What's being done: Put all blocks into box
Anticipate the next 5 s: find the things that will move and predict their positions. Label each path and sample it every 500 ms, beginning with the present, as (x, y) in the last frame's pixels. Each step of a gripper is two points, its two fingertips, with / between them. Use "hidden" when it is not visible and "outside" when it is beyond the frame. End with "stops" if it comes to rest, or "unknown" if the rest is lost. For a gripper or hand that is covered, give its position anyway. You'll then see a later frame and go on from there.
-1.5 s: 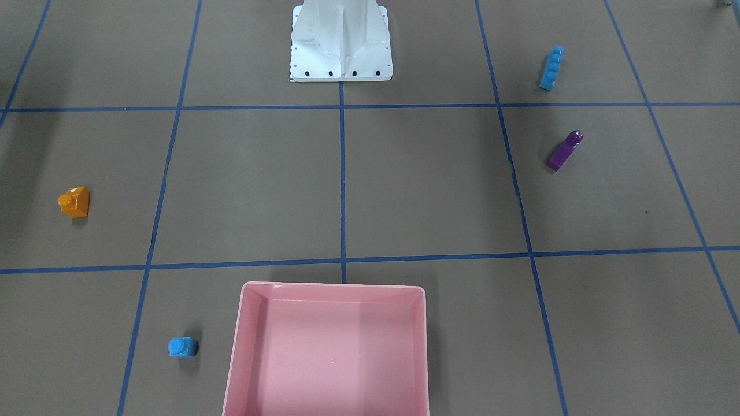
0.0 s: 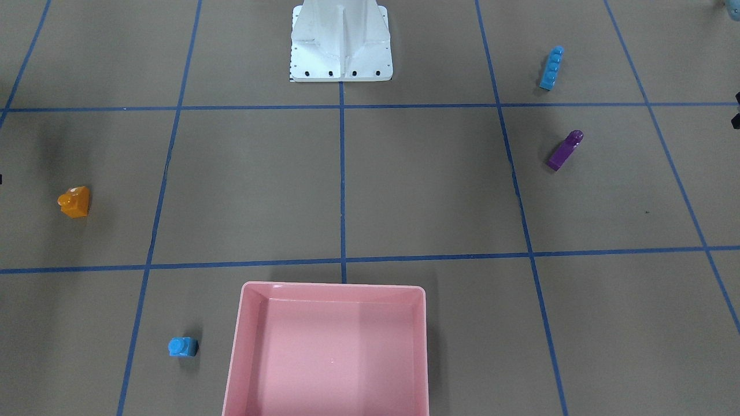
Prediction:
orange block: (74, 202) (74, 202) (74, 202) (73, 202) (59, 204) (46, 206) (65, 205) (94, 202) (121, 199) (146, 194) (170, 194)
robot's left gripper: outside/(739, 125) outside/(738, 125) outside/(738, 125) outside/(738, 125) outside/(734, 124) outside/(710, 122) (678, 127)/(635, 111) (617, 137)/(578, 120) (607, 152)/(570, 136) (596, 156)/(561, 141) (578, 159)/(551, 147)
robot's right gripper: outside (60, 199)/(11, 212) (80, 201)/(34, 212) (90, 199)/(50, 209) (84, 202)/(68, 206) (60, 207)/(41, 211) (63, 200)/(43, 204) (96, 199)/(75, 205) (153, 199)/(131, 206) (172, 194)/(150, 201) (183, 191)/(161, 198)

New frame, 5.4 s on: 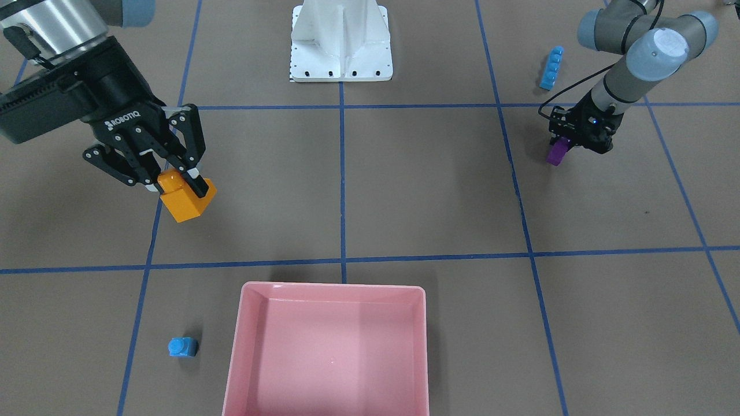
orange block: (186, 196) (258, 253) (285, 329) (314, 345) (343, 359) (354, 364) stops
purple block: (562, 147) (553, 130) (551, 125) (530, 126) (508, 127) (468, 153) (433, 209) (402, 270) (377, 321) (377, 327) (377, 333)
robot's left gripper: (566, 150)/(553, 144) (559, 132)/(546, 126) (556, 128)/(543, 121) (552, 124)/(538, 117) (517, 126)/(503, 120) (478, 155)/(464, 152) (418, 214)/(405, 216) (378, 295)/(367, 304) (385, 320)/(375, 332) (384, 330)/(374, 343) (382, 329)/(371, 343)
robot's right gripper: (206, 197)/(183, 205) (277, 250)/(254, 256) (302, 326)/(281, 330) (321, 348)/(300, 352) (346, 338)/(294, 351) (260, 302)/(199, 325) (164, 292)/(105, 321) (150, 303)/(95, 331) (182, 324)/(131, 349) (195, 340)/(145, 362) (198, 347)/(149, 367)

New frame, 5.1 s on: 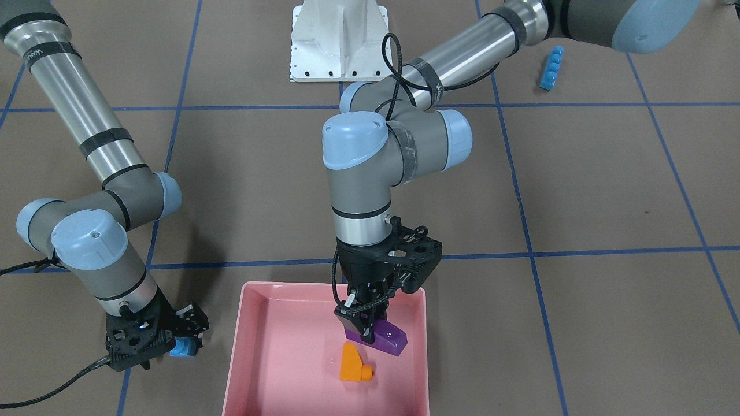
small blue block: (182, 347) (177, 354) (172, 362) (184, 365) (222, 360) (260, 356) (282, 354) (300, 344) (310, 339) stops
robot's left gripper: (382, 330)/(371, 343) (387, 328)/(372, 346) (383, 290)/(349, 328) (396, 224)/(356, 257) (464, 171)/(419, 188) (515, 140)/(469, 146) (550, 111)/(506, 108) (566, 94)/(526, 88) (572, 85)/(536, 79) (576, 80)/(541, 72) (576, 72)/(542, 64)
robot's right gripper: (198, 346)/(150, 366) (204, 347)/(167, 362) (195, 358)/(177, 365) (179, 377)/(158, 385) (207, 380)/(185, 388) (280, 365)/(259, 371) (299, 362)/(279, 367) (318, 359)/(275, 368) (337, 342)/(279, 354) (325, 312)/(264, 324) (270, 297)/(207, 308)

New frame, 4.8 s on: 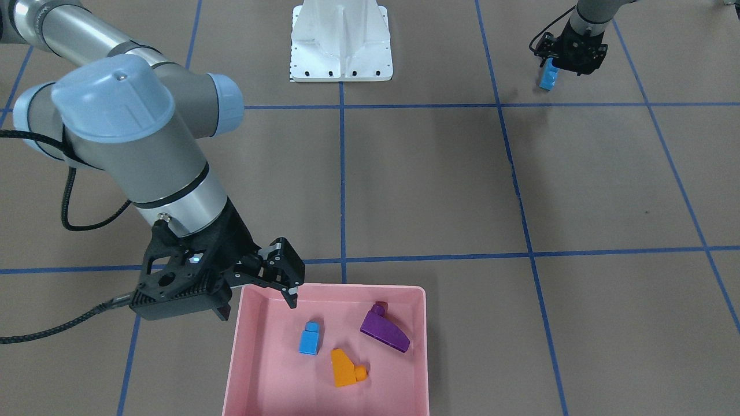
long blue block: (552, 68) (552, 68) (552, 68) (550, 67) (536, 55) (521, 43) (509, 53) (497, 70) (482, 86) (454, 102) (426, 118)
robot's left gripper: (577, 75)/(543, 67) (573, 72)/(539, 63) (567, 71)/(535, 62) (559, 71)/(538, 65) (550, 63)/(538, 60) (526, 44)/(513, 41) (508, 52)/(496, 47) (496, 68)/(484, 62) (487, 92)/(475, 85) (481, 105)/(469, 98) (446, 121)/(433, 115)
robot's right gripper: (293, 304)/(231, 316) (232, 280)/(167, 292) (157, 248)/(88, 264) (110, 240)/(40, 260) (41, 236)/outside outside (0, 188)/outside (1, 167)/outside outside outside outside

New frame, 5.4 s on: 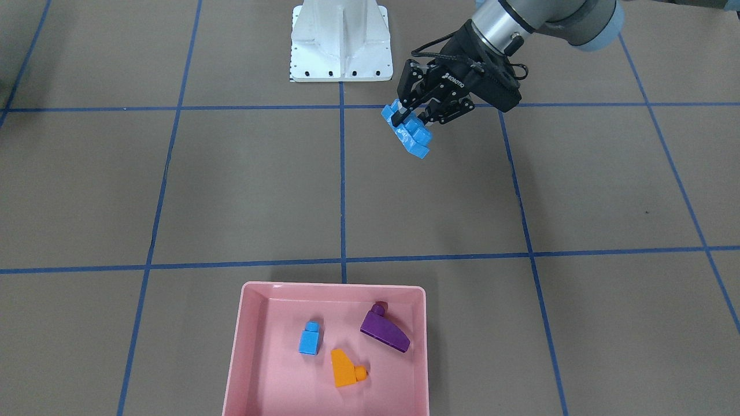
long blue block: (406, 129) (366, 159) (323, 191) (275, 229) (259, 252) (299, 305) (320, 321) (334, 326) (342, 328) stops
robot's left gripper: (410, 133)/(395, 126) (371, 154)/(353, 147) (330, 191)/(310, 186) (281, 223)/(258, 220) (262, 243)/(239, 246) (299, 307)/(284, 316) (337, 334)/(328, 347) (334, 298)/(314, 322) (322, 261)/(294, 292) (352, 230)/(324, 262) (418, 186)/(385, 214)
robot's right gripper: outside outside (1, 83)/outside outside outside outside outside outside outside outside (85, 258)/(60, 265)

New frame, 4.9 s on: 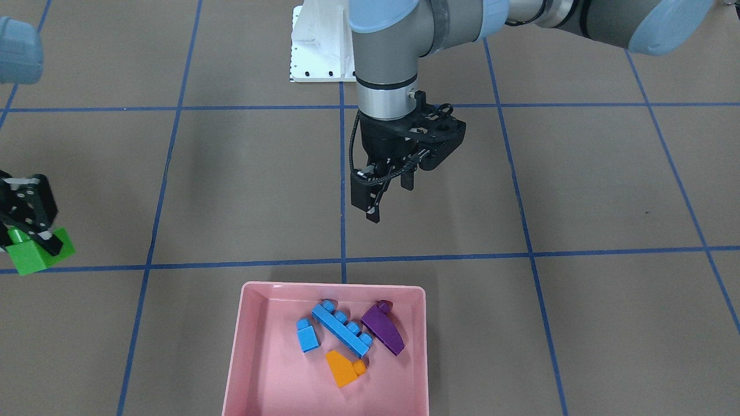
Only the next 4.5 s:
small blue block: (306, 335) hidden hidden hidden hidden hidden (301, 314) stops
green block: (38, 250) (133, 289) (229, 329) (314, 364) (304, 357) (294, 350) (287, 345) stops
robot's left gripper: (408, 190)/(376, 219) (476, 158)/(436, 175) (531, 148)/(488, 158) (557, 147)/(512, 155) (601, 147)/(553, 151) (658, 144)/(606, 141) (734, 134)/(679, 123) outside/(725, 106) outside outside
robot's right gripper: (61, 252)/(35, 259) (226, 283)/(202, 288) (307, 342)/(284, 346) (332, 366)/(305, 371) (343, 339)/(283, 349) (215, 305)/(143, 320) (14, 291)/outside outside outside outside

